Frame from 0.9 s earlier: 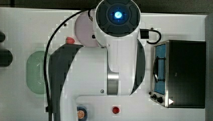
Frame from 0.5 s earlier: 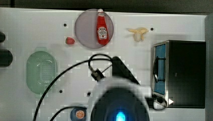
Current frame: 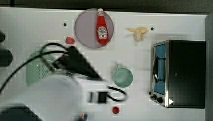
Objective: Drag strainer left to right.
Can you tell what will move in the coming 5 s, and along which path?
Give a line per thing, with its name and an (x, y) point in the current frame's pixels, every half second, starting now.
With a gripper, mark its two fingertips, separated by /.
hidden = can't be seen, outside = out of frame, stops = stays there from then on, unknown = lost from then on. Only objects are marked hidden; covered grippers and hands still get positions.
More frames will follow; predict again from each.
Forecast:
green oval strainer: (41, 72) (41, 72) (41, 72) (41, 72) (42, 72) (44, 71) (47, 72) (59, 71) (74, 70) (87, 70) (99, 69)
gripper: (87, 83)/(70, 63) (54, 85)/(45, 69) (38, 89)/(33, 73) (39, 81)/(37, 66) (55, 78)/(55, 64) (53, 78)/(53, 64) (56, 81)/(57, 68) (70, 78)/(72, 64) (85, 77)/(86, 63) (95, 77)/(95, 64) (109, 75)/(109, 62)

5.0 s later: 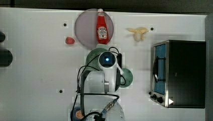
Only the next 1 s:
gripper: (109, 75)/(110, 62) (107, 73)/(105, 60) (102, 67)/(93, 54)

